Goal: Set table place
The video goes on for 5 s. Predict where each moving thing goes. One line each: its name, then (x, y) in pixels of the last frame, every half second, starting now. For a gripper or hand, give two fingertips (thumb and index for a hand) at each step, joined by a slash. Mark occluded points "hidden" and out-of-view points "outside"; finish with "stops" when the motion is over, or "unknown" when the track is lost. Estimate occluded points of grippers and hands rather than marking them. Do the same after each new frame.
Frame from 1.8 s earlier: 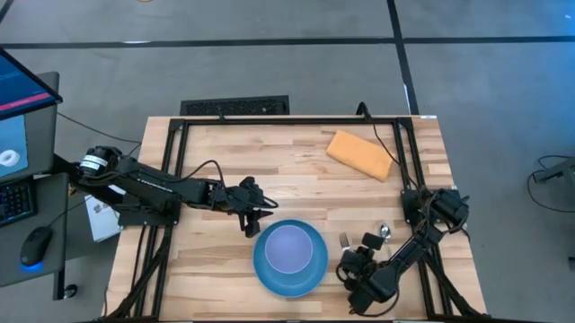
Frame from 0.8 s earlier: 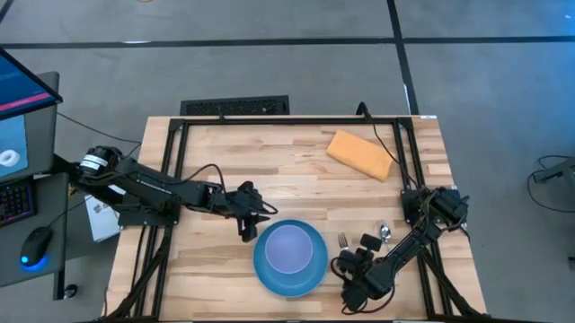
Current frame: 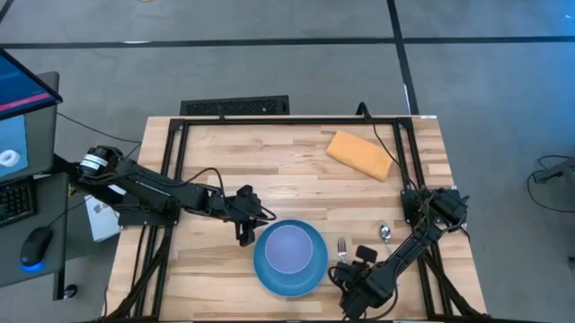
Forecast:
silver spoon: (389, 249) (389, 249) (389, 249) (389, 249) (389, 249) (389, 249) (389, 249) (389, 249) (388, 249) (376, 245) (354, 245)
robot's right gripper: (350, 278)/(352, 271) (351, 273)/(353, 267) (362, 264)/(366, 258) (378, 244)/(390, 232) (386, 249)/(399, 241) (383, 256)/(396, 249) (383, 254)/(397, 248) (385, 253)/(393, 250) (388, 250)/(390, 250) (384, 247)/(385, 246) (338, 228)/(339, 227)

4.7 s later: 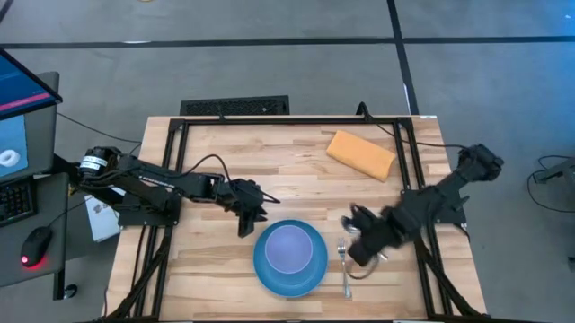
silver spoon: (367, 242) (342, 247) (316, 251) (304, 253) stops
robot's left gripper: (268, 214)/(268, 219) (255, 215)/(255, 220) (243, 209)/(243, 214) (239, 211)/(240, 217) (240, 211)/(240, 216) (237, 208)/(237, 213) (235, 189)/(235, 195) (227, 175)/(229, 181) (222, 168)/(224, 173) stops
robot's right gripper: (364, 240)/(365, 239) (322, 236)/(322, 235) (309, 252)/(310, 251) (305, 253)/(306, 251) (304, 253)/(305, 249) (299, 223)/(299, 218) (333, 178)/(333, 172) (360, 181)/(360, 176) (369, 177)/(369, 173) (364, 179)/(364, 175) (361, 180)/(361, 176)

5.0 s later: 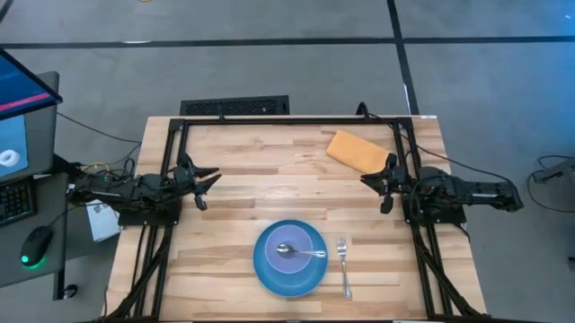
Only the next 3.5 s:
human hand: outside outside outside outside outside outside (7, 266)/(17, 249) (17, 250)/(28, 237)

